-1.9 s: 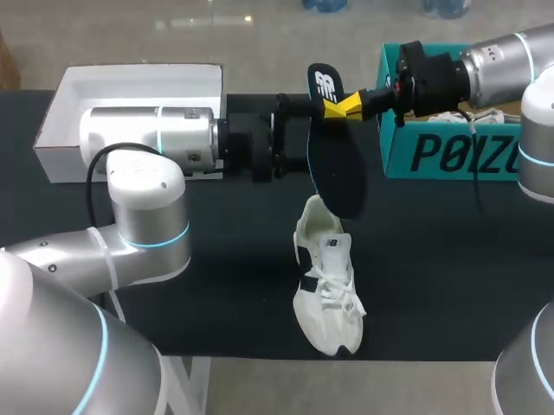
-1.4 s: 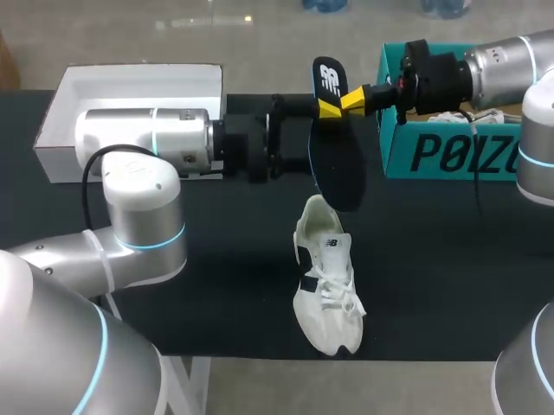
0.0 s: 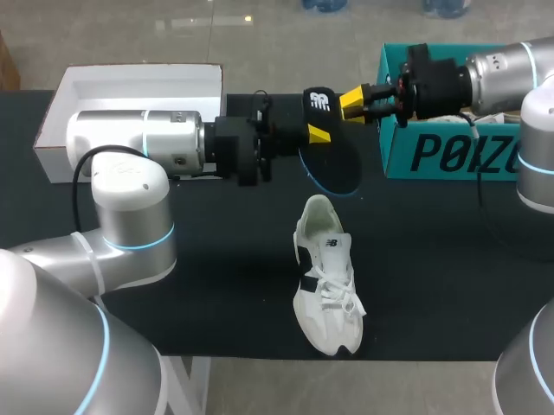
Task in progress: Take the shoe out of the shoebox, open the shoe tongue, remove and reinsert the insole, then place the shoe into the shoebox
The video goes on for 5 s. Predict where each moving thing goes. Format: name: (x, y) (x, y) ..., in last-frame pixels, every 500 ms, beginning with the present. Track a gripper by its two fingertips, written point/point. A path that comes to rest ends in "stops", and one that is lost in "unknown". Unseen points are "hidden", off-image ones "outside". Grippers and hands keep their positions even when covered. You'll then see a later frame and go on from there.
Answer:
black and blue insole: (329, 145) (323, 151) (321, 159) (324, 167) (327, 174) stops
left gripper: (331, 139)/(328, 145) (325, 144)/(323, 150) (324, 150)/(321, 156) (327, 158)/(325, 165) (330, 165)/(327, 171) stops
right gripper: (340, 101)/(343, 119) (371, 104)/(379, 119) (394, 108)/(411, 114) (404, 111)/(432, 109) (410, 113)/(447, 104) stops

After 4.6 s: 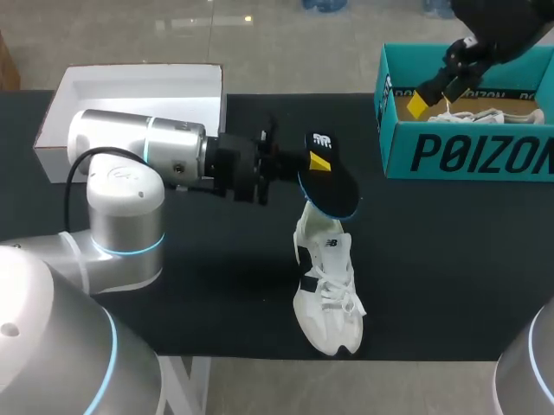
black and blue insole: (328, 176) (328, 176) (329, 176) (325, 168) (321, 160) (320, 158) (317, 151) (314, 146) (312, 145) (301, 149) (300, 149)
left gripper: (331, 169)/(328, 174) (331, 169)/(328, 174) (332, 169)/(329, 174) (328, 161)/(326, 167) (324, 155)/(323, 162) (323, 154)/(322, 162) (319, 151)/(319, 158) (316, 149)/(316, 154) (313, 146)/(313, 150) (302, 148)/(303, 150) (302, 146)/(303, 147)

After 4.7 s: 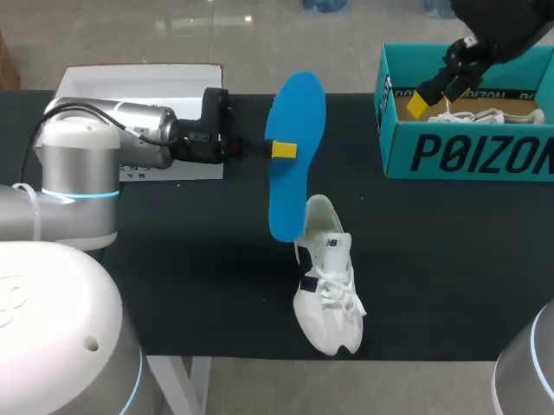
black and blue insole: (294, 152) (304, 147) (313, 143) (316, 136) (318, 128) (319, 126) (319, 126) (319, 126) (308, 119) (305, 121) (306, 127)
left gripper: (296, 150)/(297, 151) (306, 143)/(307, 144) (316, 137)/(317, 136) (319, 130)/(320, 128) (320, 122)/(322, 120) (320, 120)/(322, 118) (320, 120)/(322, 118) (320, 120)/(322, 118) (310, 115)/(312, 116) (307, 120)/(308, 124) (309, 130)/(309, 135)
right gripper: (410, 113)/(450, 103) (410, 113)/(450, 103) (410, 113)/(450, 103) (410, 113)/(450, 103) (410, 113)/(450, 103) (401, 118)/(443, 108) (394, 121)/(438, 112) stops

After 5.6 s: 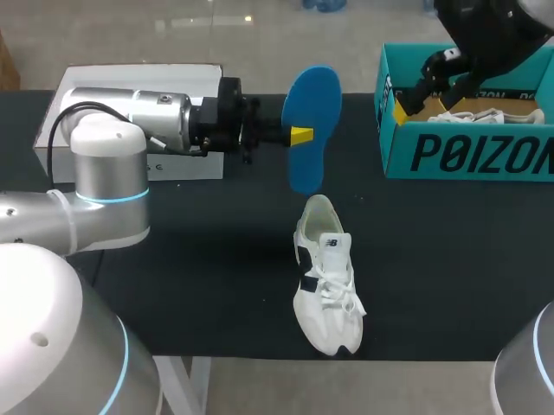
black and blue insole: (310, 126) (310, 130) (309, 134) (309, 143) (309, 154) (306, 170) (299, 165) (298, 167) (298, 160) stops
left gripper: (313, 129)/(313, 134) (314, 130)/(314, 136) (315, 131)/(314, 139) (314, 138)/(312, 146) (312, 148)/(308, 155) (309, 162)/(306, 167) (304, 158)/(302, 163) (302, 161)/(301, 165) (302, 155)/(301, 159) stops

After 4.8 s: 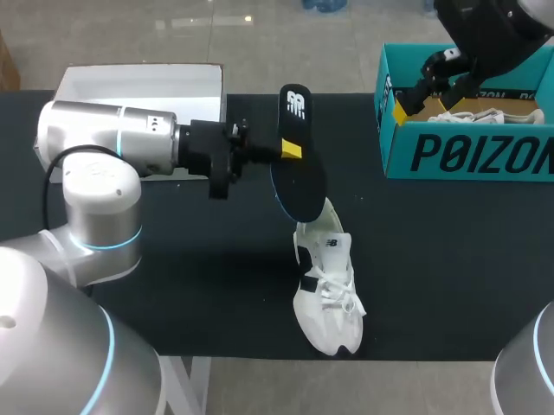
right gripper: (396, 120)/(440, 112) (422, 118)/(455, 115) (438, 143)/(448, 143) (424, 131)/(431, 140) (379, 128)/(382, 137) (351, 131)/(350, 144) (334, 141)/(335, 155) (316, 151)/(319, 167) (310, 153)/(314, 165) (307, 158)/(309, 161) (312, 158)/(313, 160)

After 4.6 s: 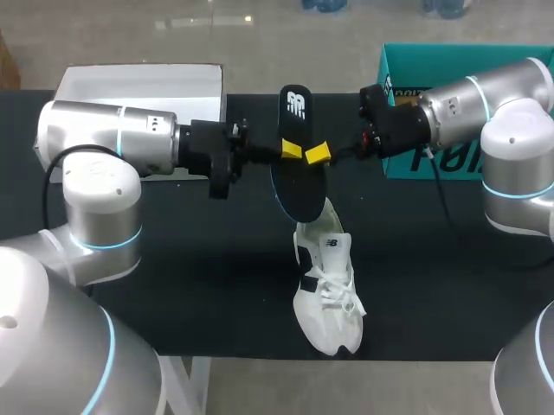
black and blue insole: (298, 157) (305, 154) (312, 152) (320, 153) (320, 153) (320, 153) (320, 153) (320, 153) (320, 153) (326, 150) (329, 154)
left gripper: (302, 153)/(301, 156) (302, 147)/(296, 166) (299, 141)/(287, 174) (285, 134)/(267, 176) (285, 133)/(267, 175) (282, 126)/(262, 168) (261, 142)/(237, 185) (228, 173)/(198, 219) (222, 178)/(196, 226) stops
right gripper: (306, 158)/(308, 161) (313, 158)/(314, 160) (320, 158)/(321, 160) (328, 158)/(329, 161) (329, 158)/(330, 161) (329, 158)/(330, 161) (329, 158)/(330, 161) (329, 158)/(330, 161) (329, 158)/(330, 161) (334, 155)/(335, 158) (337, 161)/(337, 164)

